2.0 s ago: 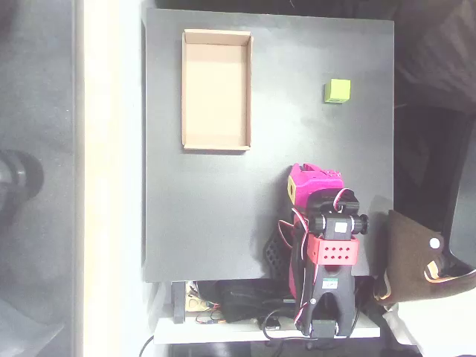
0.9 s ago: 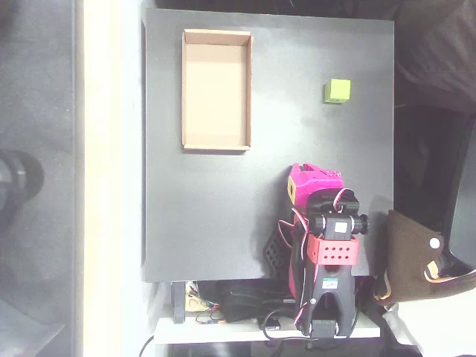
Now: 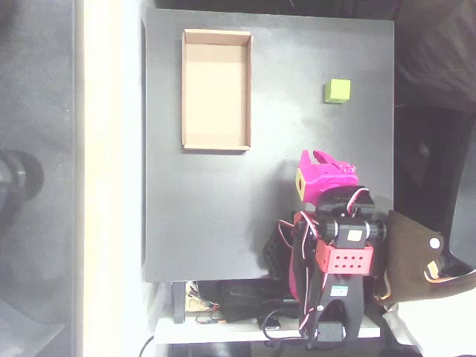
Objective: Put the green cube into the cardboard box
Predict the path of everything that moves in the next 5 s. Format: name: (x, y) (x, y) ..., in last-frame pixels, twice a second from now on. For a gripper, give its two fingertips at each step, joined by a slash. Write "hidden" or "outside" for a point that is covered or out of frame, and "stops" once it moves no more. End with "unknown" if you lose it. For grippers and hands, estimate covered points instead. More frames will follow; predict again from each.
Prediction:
gripper: (308, 152)/(310, 152) (324, 117)/(326, 117) (337, 63)/(339, 64) (351, 65)/(353, 65) (355, 62)/(357, 63) (352, 66)/(377, 74) (332, 70)/(360, 77) (317, 85)/(345, 90) (321, 90)/(348, 96) (322, 95)/(348, 101) (319, 98)/(344, 103)

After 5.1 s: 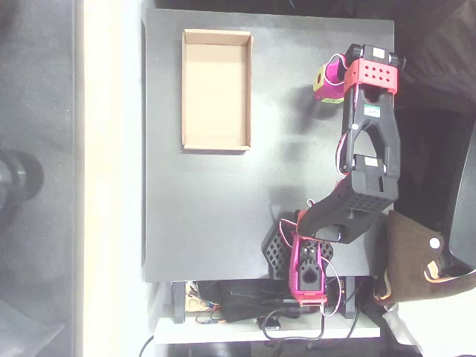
green cube: (332, 91) hidden hidden hidden (373, 42) (293, 42) hidden hidden hidden hidden hidden
gripper: (319, 98)/(344, 103) (322, 94)/(335, 97) (328, 84)/(341, 87) (345, 58)/(360, 61) (355, 44)/(372, 48) (287, 43)/(304, 41) (210, 71)/(226, 63) (209, 86)/(223, 78) (214, 103)/(227, 95) stops

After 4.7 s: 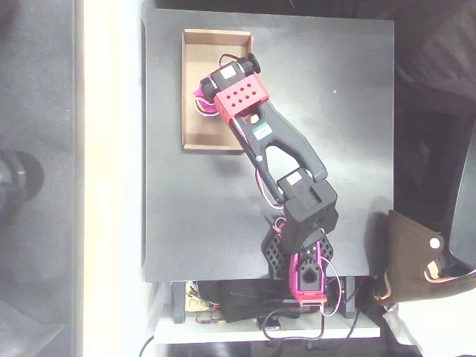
gripper: (213, 102)/(225, 95) (213, 102)/(229, 93) (213, 102)/(241, 86) (207, 84)/(239, 66) (206, 59)/(245, 38) (298, 24)/(349, 17) (370, 25)/(392, 28) (338, 105)/(344, 106) (309, 155)/(311, 155) (300, 171)/(303, 171) (300, 171)/(303, 171)

